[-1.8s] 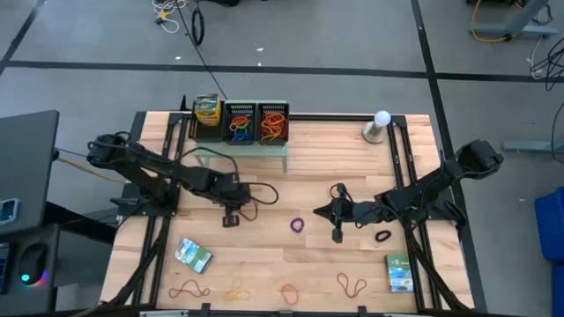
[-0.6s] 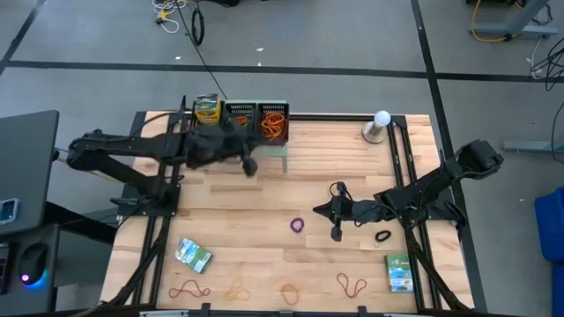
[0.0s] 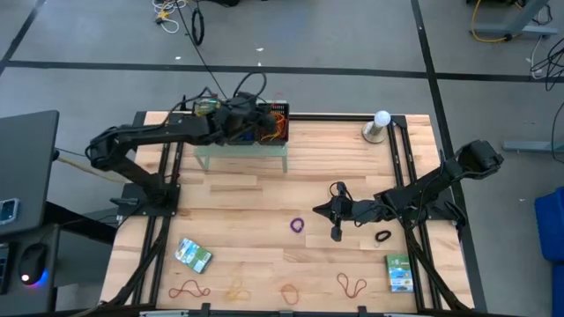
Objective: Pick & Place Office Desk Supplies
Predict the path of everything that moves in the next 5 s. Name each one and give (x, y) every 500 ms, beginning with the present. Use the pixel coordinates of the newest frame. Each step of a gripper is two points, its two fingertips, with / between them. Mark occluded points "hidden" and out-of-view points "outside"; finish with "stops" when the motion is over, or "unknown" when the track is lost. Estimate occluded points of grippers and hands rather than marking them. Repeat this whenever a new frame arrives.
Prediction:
green and blue crayon box: (399, 273) (399, 273) (399, 273) (399, 273) (399, 273) (399, 273) (396, 271) (383, 260) stops
robot's left gripper: (271, 107)/(271, 107) (270, 109)/(273, 110) (275, 125)/(277, 129) (279, 197)/(279, 197) (269, 195)/(269, 196) (276, 202)/(276, 203) stops
robot's right gripper: (313, 210)/(313, 209) (313, 210)/(313, 209) (313, 210)/(313, 209) (313, 210)/(313, 208) (319, 216)/(320, 215) (368, 258)/(368, 257) (412, 290)/(412, 289) (378, 276)/(378, 274) (377, 286)/(381, 273) (375, 282)/(382, 266) (381, 274)/(383, 270)

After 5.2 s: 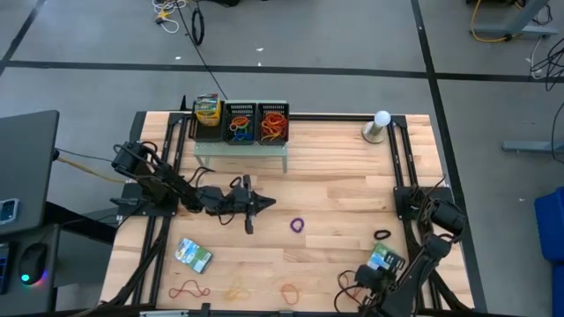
green and blue crayon box: (382, 262) hidden hidden hidden hidden (277, 198) (277, 203) (277, 203) (276, 204) (275, 209) (273, 214)
robot's left gripper: (276, 201)/(276, 201) (263, 190)/(263, 191) (261, 187)/(261, 187) (247, 174)/(248, 175) stops
robot's right gripper: (381, 273)/(381, 272) (360, 267)/(360, 267) (314, 245)/(314, 244) (285, 212)/(285, 212) (284, 208)/(284, 207) (281, 202)/(281, 201) (280, 200)/(280, 199) (283, 217)/(281, 210) (283, 217)/(280, 207) (280, 212)/(280, 211) (273, 225)/(273, 224)

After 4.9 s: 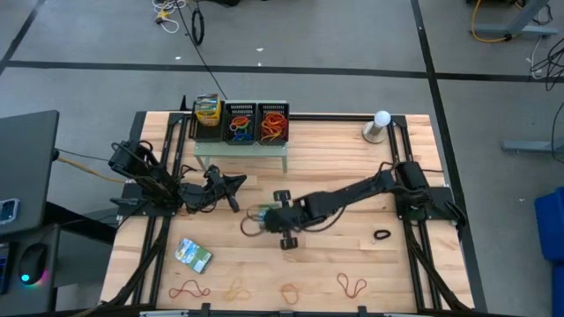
robot's left gripper: (246, 176)/(247, 177) (246, 176)/(246, 177) (246, 176)/(247, 177) (246, 176)/(247, 177) (246, 176)/(247, 177) (246, 177)/(247, 177) (253, 179)/(253, 179) (262, 184)/(262, 184) (268, 186)/(269, 187) (273, 203)/(275, 212) (271, 205)/(272, 222)
robot's right gripper: (273, 221)/(273, 220) (272, 221)/(272, 220) (272, 216)/(273, 214) (272, 215)/(273, 206) (271, 217)/(272, 206) (274, 207)/(275, 194) (299, 193)/(299, 192) (324, 174)/(325, 173) (329, 175)/(329, 175) stops

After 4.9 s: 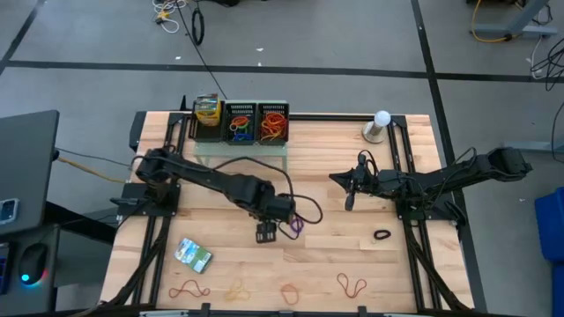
green and blue crayon box: hidden hidden hidden hidden (230, 172) (216, 142) (212, 130) (208, 121) stops
robot's left gripper: (271, 207)/(273, 224) (269, 209)/(269, 226) (270, 214)/(270, 221) (260, 199)/(260, 204) (222, 169)/(222, 175) (211, 135)/(212, 141) (199, 116)/(200, 122) (206, 114)/(207, 119) (205, 121)/(205, 126) (208, 112)/(209, 122) (206, 102)/(208, 114)

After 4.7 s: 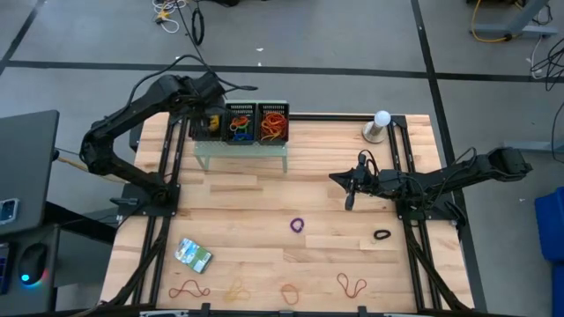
robot's left gripper: (205, 108)/(207, 119) (206, 99)/(208, 111) (217, 123)/(217, 123) (218, 146)/(218, 149) (204, 153)/(204, 154) (204, 143)/(204, 143) (201, 132)/(201, 132) (200, 122)/(200, 122) (198, 113)/(199, 113) (200, 105)/(200, 105) (203, 105)/(203, 105)

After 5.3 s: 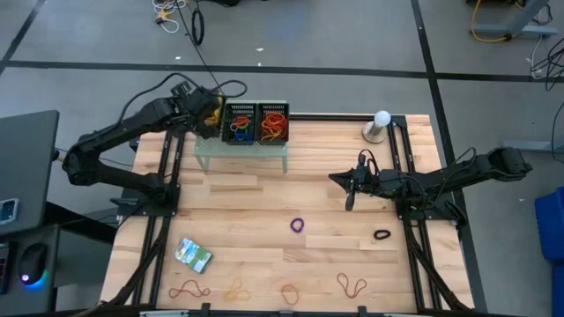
robot's left gripper: (203, 104)/(204, 106) (204, 100)/(206, 104) (204, 110)/(204, 110) (216, 121)/(216, 121) (252, 166)/(252, 166) (269, 185)/(269, 185) (260, 219)/(261, 221) (224, 271)/(225, 277) (202, 291)/(203, 296) (203, 291)/(206, 296) (206, 289)/(208, 291)

